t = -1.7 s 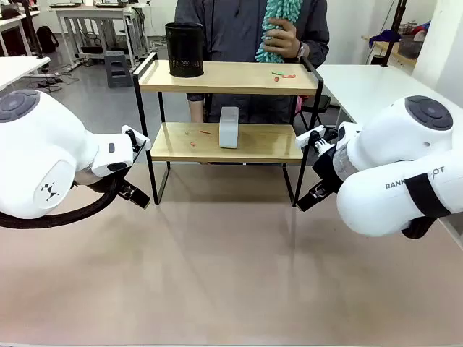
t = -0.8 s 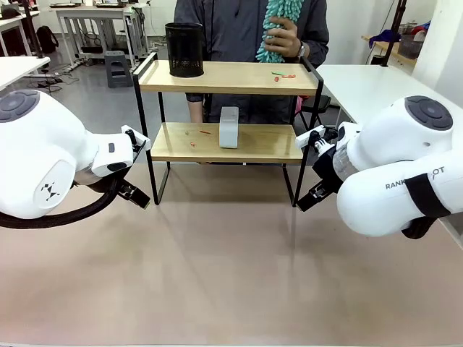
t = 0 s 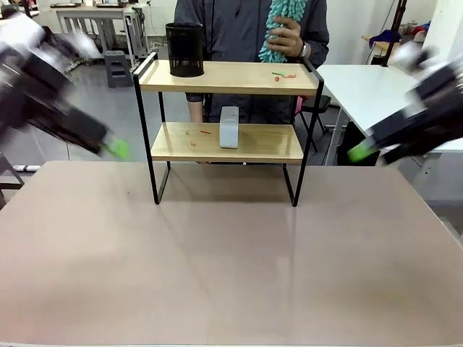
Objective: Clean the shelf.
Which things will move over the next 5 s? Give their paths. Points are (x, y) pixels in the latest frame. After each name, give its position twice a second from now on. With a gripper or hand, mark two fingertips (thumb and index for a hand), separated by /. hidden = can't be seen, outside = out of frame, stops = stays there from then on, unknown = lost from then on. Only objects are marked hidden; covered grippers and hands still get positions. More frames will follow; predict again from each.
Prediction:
teal microfiber duster: (287, 14) (308, 16) (330, 17) (369, 86) (371, 89) (369, 85) (368, 85) (367, 85) (375, 89) (418, 102) (441, 145)
hand on the left: (205, 154)/(202, 164) (204, 154)/(201, 164) (203, 154)/(200, 164) (204, 154)/(202, 164) (205, 154)/(202, 164) (204, 154)/(201, 164) (204, 154)/(201, 164) (203, 154)/(200, 164) (200, 154)/(197, 164) (192, 153)/(189, 163) outside
hand on the right: (291, 19)/(273, 19) (310, 26)/(294, 28) (329, 33)/(315, 38) (350, 74)/(335, 81) (344, 73)/(331, 82) (340, 70)/(328, 81) (338, 70)/(326, 81) (338, 71)/(325, 82) (335, 89)/(322, 100) (291, 145)/(297, 155) (273, 141)/(277, 152)
robot's left gripper: (119, 152)/(100, 149) outside outside outside stops
robot's right gripper: (381, 163)/(354, 157) outside outside outside (460, 98)/(456, 50) (387, 105)/(377, 67) (372, 90)/(369, 78) (371, 94)/(368, 81) (372, 89)/(371, 84) outside outside

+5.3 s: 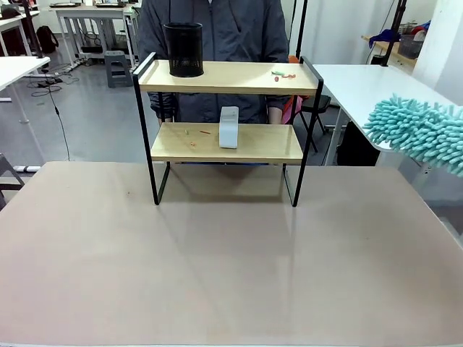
teal microfiber duster: (441, 140) (441, 140) (441, 140) (412, 160) (348, 182) (318, 161) (317, 142) (287, 139) (257, 137) (247, 134) (224, 136)
white digital clock: (229, 127) (229, 127) (250, 85) (254, 44) (260, 17) (267, 4) (272, 3) (276, 4) (281, 5) (286, 6) (292, 6)
hand on the left: outside outside outside outside outside outside (194, 153)/(191, 163) (200, 151)/(198, 162) (206, 150)/(204, 160) (211, 150)/(208, 160) outside
hand on the right: (271, 139)/(276, 150) (212, 116)/(242, 120) (245, 74)/(264, 78) (260, 38)/(255, 37) (272, 15)/(250, 11) (277, 4)/(254, 0) (282, 1)/(260, 0) (286, 1)/(265, 0) (291, 1)/(270, 0) (296, 2)/(277, 0) (301, 2)/(282, 0)
robot's right gripper: outside outside outside outside (389, 207)/(385, 211) (348, 195)/(344, 198) (338, 154)/(333, 155) (296, 156)/(291, 158) (278, 155)/(273, 156) (264, 155)/(260, 155) (238, 157)/(234, 158)

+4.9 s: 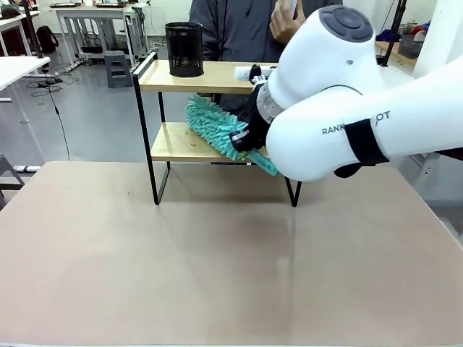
teal microfiber duster: (229, 134) (207, 143) (257, 157) (287, 164) (284, 150) (267, 138) (239, 138) (210, 142) (231, 150) (242, 160) (242, 147)
small pale green scrap: (187, 132) hidden hidden (152, 205) stops
small orange scrap: (192, 145) (172, 154) (174, 189) (176, 210) stops
robot's right gripper: (245, 154)/(241, 155) (232, 157)/(228, 159) (305, 179)/(304, 182) (326, 174)/(324, 177) (328, 169)/(325, 171) (294, 153)/(291, 155) (260, 147)/(256, 149) (237, 152)/(234, 155) (264, 154)/(262, 157) (286, 164)/(285, 168) (291, 153)/(289, 157)

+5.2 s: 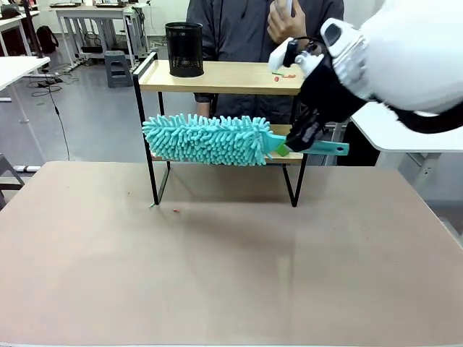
teal microfiber duster: (242, 142) (231, 142) (228, 151) (236, 155) (303, 152) (369, 149) (418, 151) (440, 160) (438, 160) (438, 160) (437, 133)
white digital clock: (285, 7) (283, 7) (283, 7) (282, 7) (282, 8) (282, 8) (269, 35) (236, 102) (232, 124) stops
black mesh pen holder: (185, 50) (185, 50) (185, 50) (185, 50) (185, 50) (185, 50) (185, 50) (185, 50) (185, 50) (192, 43) (219, 15)
hand on the left: (211, 152)/(208, 163) (211, 152)/(208, 163) (211, 152)/(208, 163) (210, 152)/(208, 163) (210, 152)/(207, 163) (210, 152)/(207, 163) (209, 152)/(206, 163) (208, 152)/(205, 163) outside (213, 36)/(164, 15) (229, 6)/(212, 1)
hand on the right: (295, 1)/(274, 1) (293, 1)/(272, 1) (292, 1)/(271, 1) (292, 1)/(271, 1) (292, 1)/(271, 1) (292, 1)/(271, 1) (273, 26)/(262, 31) (228, 89)/(240, 103) (221, 102)/(247, 117) (284, 125)/(292, 135) (286, 135)/(291, 146)
robot's right gripper: (281, 149)/(279, 153) (263, 147)/(261, 150) (255, 158)/(253, 161) (257, 163)/(256, 167) (274, 167)/(274, 171) (329, 152)/(329, 155) outside outside outside outside outside

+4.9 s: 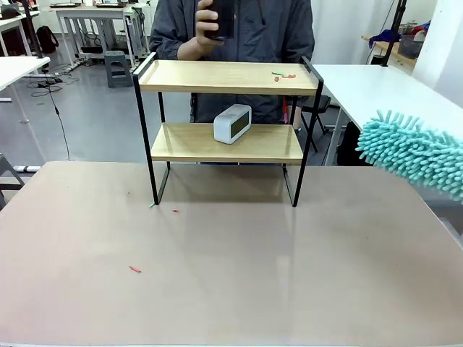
teal microfiber duster: (438, 159) (430, 31) (408, 35) (379, 43) (345, 60) (336, 73) (344, 87) (383, 87) (439, 142) (445, 147) (443, 145)
black mesh pen holder: (219, 16) (218, 11) (220, 15) (225, 18) (243, 13) (256, 12) (260, 13) (263, 13) (259, 12) (205, 36) (178, 48)
green scrap: (278, 74) (278, 74) (278, 74) (278, 74) (278, 74) hidden (210, 231) stops
long salmon scrap: (289, 77) (289, 77) (289, 77) (289, 77) (289, 77) hidden (211, 251) stops
short red scrap: (276, 79) (276, 79) (276, 79) (276, 79) (274, 79) (260, 82) (233, 259) stops
hand on the left: (230, 7)/(213, 1) (226, 3)/(210, 1) (228, 7)/(213, 4) (233, 8)/(221, 5) (251, 3)/(240, 1) (263, 3)/(253, 0) (268, 4)/(258, 1) (271, 4)/(260, 1) (269, 5)/(255, 0) (224, 33)/(189, 19) (229, 29)/(217, 24)
hand on the right: (290, 134)/(294, 145) (272, 138)/(276, 150) (274, 139)/(278, 151) (278, 141)/(283, 152) (291, 143)/(294, 155) (297, 147)/(299, 159) stops
robot's right gripper: outside outside (436, 34)/(429, 38) (406, 60)/(399, 62) (367, 70)/(361, 72) (354, 85)/(349, 86) (407, 100)/(409, 101) (453, 105)/(455, 105) outside outside outside

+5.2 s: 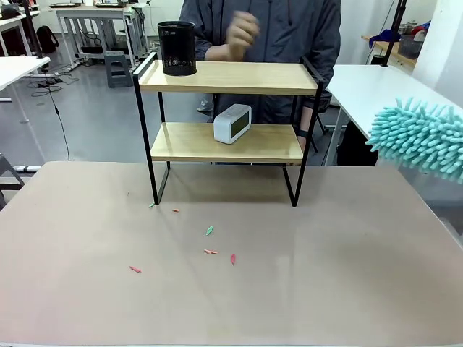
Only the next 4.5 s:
teal microfiber duster: (443, 145) (421, 77) (404, 66) (381, 129) (328, 147) (325, 143) (322, 140) (322, 144) (322, 148) (278, 108)
hand on the left: (248, 17)/(257, 20) (221, 102)/(222, 110) (206, 153)/(203, 163) (211, 153)/(208, 163) outside outside outside outside outside outside
robot's left gripper: outside outside (119, 62)/(129, 91) (140, 82)/(143, 104) (199, 114)/(197, 128) (214, 142)/(218, 154) (220, 160)/(225, 166) (223, 170)/(224, 172) (219, 176)/(221, 177) (165, 148)/(170, 149)
robot's right gripper: outside outside outside outside (402, 144)/(407, 142) (397, 133)/(401, 131) (398, 137)/(402, 134) (399, 138)/(403, 136) (396, 129)/(417, 108) (460, 149)/outside

